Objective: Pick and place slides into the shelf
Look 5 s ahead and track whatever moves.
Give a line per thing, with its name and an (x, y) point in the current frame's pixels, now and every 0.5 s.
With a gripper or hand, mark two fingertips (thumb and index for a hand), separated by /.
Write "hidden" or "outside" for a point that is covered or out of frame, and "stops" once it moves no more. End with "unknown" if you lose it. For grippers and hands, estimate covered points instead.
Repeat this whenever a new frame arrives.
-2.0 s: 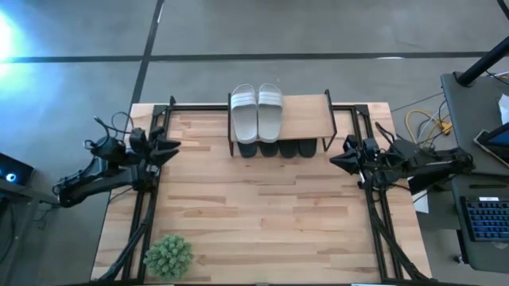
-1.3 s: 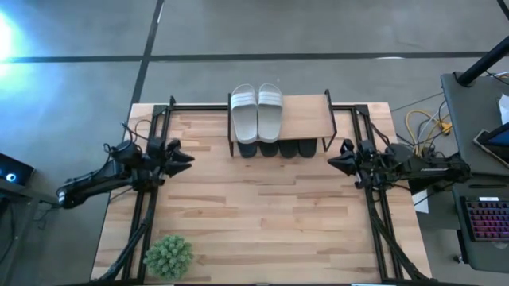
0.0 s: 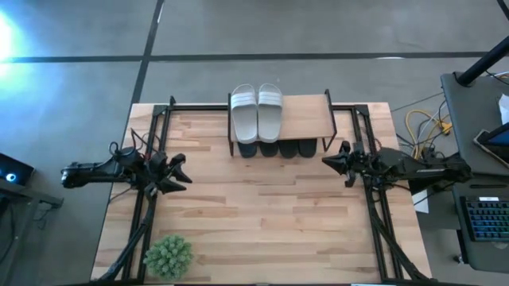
robot's left gripper: (192, 182)/(188, 188) (197, 185)/(193, 191) (200, 186)/(196, 191) (199, 183)/(195, 188) (199, 183)/(195, 188) (198, 182)/(195, 188) (202, 173)/(200, 180) (205, 167)/(204, 174) stops
robot's right gripper: (323, 159)/(323, 159) (318, 166)/(318, 166) (319, 166)/(319, 165) (317, 167)/(317, 167) (317, 168)/(317, 167) (317, 168)/(317, 167) (317, 168)/(317, 167) (317, 168)/(317, 167) (317, 168)/(317, 167) (317, 168)/(317, 167) (317, 172)/(317, 172)

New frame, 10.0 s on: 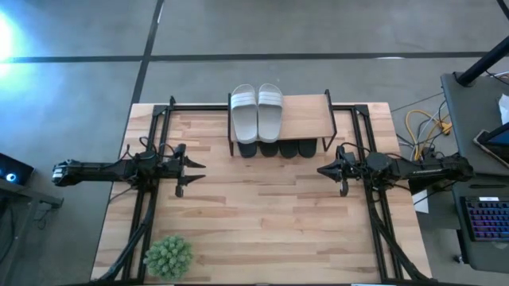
green slides: hidden hidden hidden hidden hidden hidden hidden hidden (25, 39) (52, 140) (21, 254)
human hand: outside outside outside outside outside outside outside outside outside (55, 130)/(64, 131) (18, 246)/(30, 242)

